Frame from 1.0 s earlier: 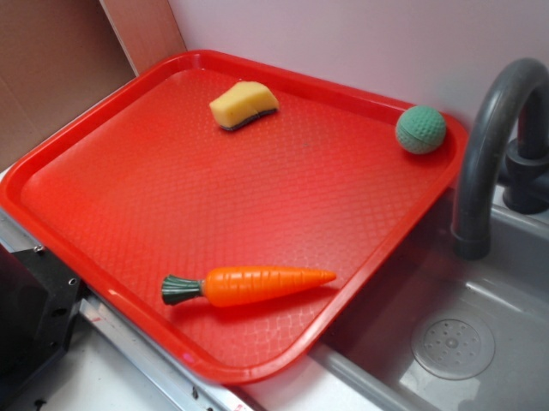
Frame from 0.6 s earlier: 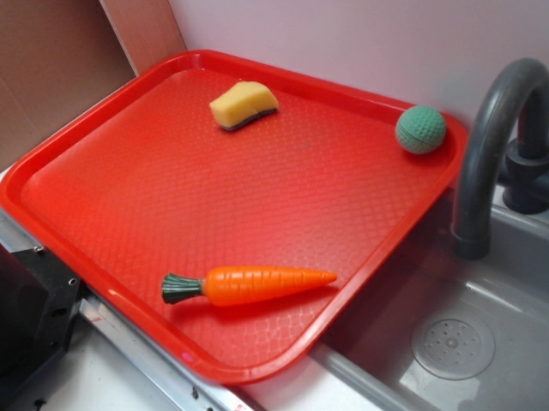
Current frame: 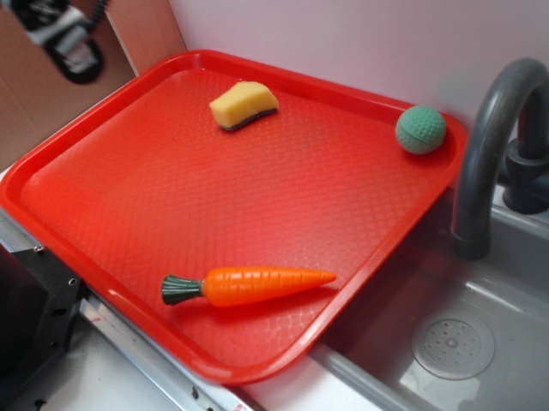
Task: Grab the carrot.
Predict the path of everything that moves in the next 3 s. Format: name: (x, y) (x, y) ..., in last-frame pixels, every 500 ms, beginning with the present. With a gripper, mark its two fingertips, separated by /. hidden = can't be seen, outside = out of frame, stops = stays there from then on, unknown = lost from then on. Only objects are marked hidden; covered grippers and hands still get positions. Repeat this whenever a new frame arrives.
orange toy carrot: (248, 286) (248, 286) (248, 286) (248, 286) (248, 286) (243, 278) (226, 253)
robot's right gripper: (86, 36)/(112, 61) (206, 108)/(216, 151) (237, 165)/(240, 219) (255, 233)/(259, 293) (263, 277)/(263, 341) (259, 278)/(262, 323) (213, 145)/(231, 173)

